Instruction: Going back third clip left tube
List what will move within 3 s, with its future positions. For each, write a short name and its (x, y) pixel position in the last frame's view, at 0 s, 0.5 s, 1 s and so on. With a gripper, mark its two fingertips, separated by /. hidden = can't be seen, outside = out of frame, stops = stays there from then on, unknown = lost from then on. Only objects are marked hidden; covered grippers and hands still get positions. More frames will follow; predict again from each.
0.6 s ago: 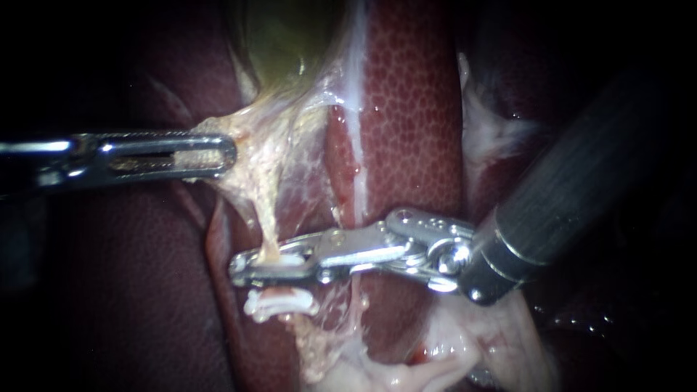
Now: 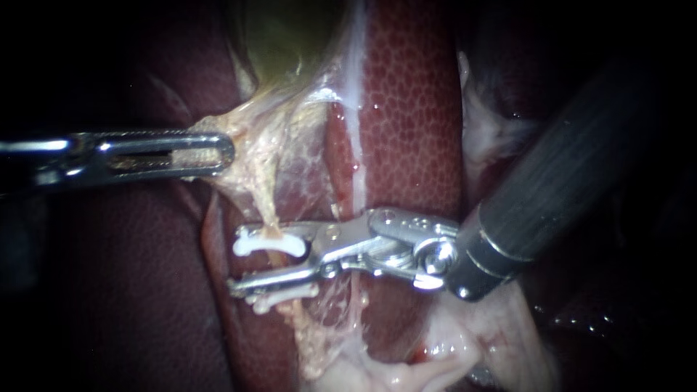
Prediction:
white surgical clip: (269, 243) (265, 242) (267, 248) (267, 248) (274, 248) (294, 247) (308, 245)
white surgical clip: (279, 289) (277, 286) (280, 290) (280, 290) (286, 290) (301, 289) (310, 287)
white surgical clip: (284, 297) (284, 294) (286, 301) (286, 301) (292, 301) (306, 300) (315, 298)
pale cystic duct tissue: (264, 217) (260, 215) (261, 219) (261, 219) (269, 219) (290, 221) (305, 223)
left gripper: (233, 149)/(231, 157) (232, 148)/(230, 156) (231, 149)/(229, 157) (230, 149)/(228, 157) (235, 150)/(233, 158) (260, 154)/(258, 162) (284, 158)/(282, 166)
right gripper: (241, 231)/(230, 287) (265, 213)/(257, 272) (318, 206)/(318, 267) (372, 201)/(379, 272) (404, 188)/(411, 260) (414, 189)/(422, 262) (415, 191)/(424, 264)

